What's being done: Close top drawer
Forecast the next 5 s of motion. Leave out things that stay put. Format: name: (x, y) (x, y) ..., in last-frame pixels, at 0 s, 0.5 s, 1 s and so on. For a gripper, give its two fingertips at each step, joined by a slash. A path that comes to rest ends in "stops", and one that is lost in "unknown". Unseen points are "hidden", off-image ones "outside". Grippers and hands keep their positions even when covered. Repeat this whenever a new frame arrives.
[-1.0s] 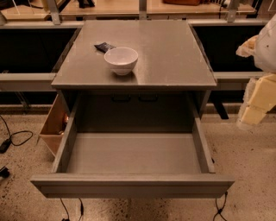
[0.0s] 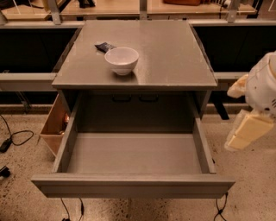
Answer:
grey top drawer: (133, 151) (133, 151) (133, 151) (133, 151) (133, 151) (133, 150) (133, 150) (134, 141) (134, 133) (134, 129) (134, 124)
robot gripper: (229, 93)/(230, 147) (217, 156)/(215, 175) (206, 196)/(205, 200) (198, 205)/(198, 209) (194, 204)/(194, 207) (193, 198)/(192, 201) (191, 191)/(190, 195) (186, 178)/(185, 182) (185, 175)/(183, 179) (182, 160)/(181, 164) (182, 150)/(181, 153)

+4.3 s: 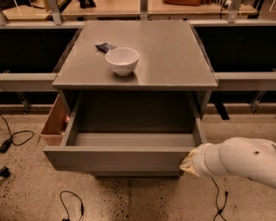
grey top drawer: (134, 131) (134, 126) (134, 121) (134, 117) (134, 114) (134, 113) (134, 111) (134, 110) stops
robot gripper: (182, 163)/(181, 167) (182, 153)/(181, 157) (183, 143)/(181, 146) (183, 135)/(182, 138) (183, 131)/(182, 134) (185, 129)/(183, 132) (185, 127)/(184, 130) (185, 125)/(184, 128) (186, 124)/(183, 132) (188, 120)/(181, 142) (190, 117)/(181, 145)

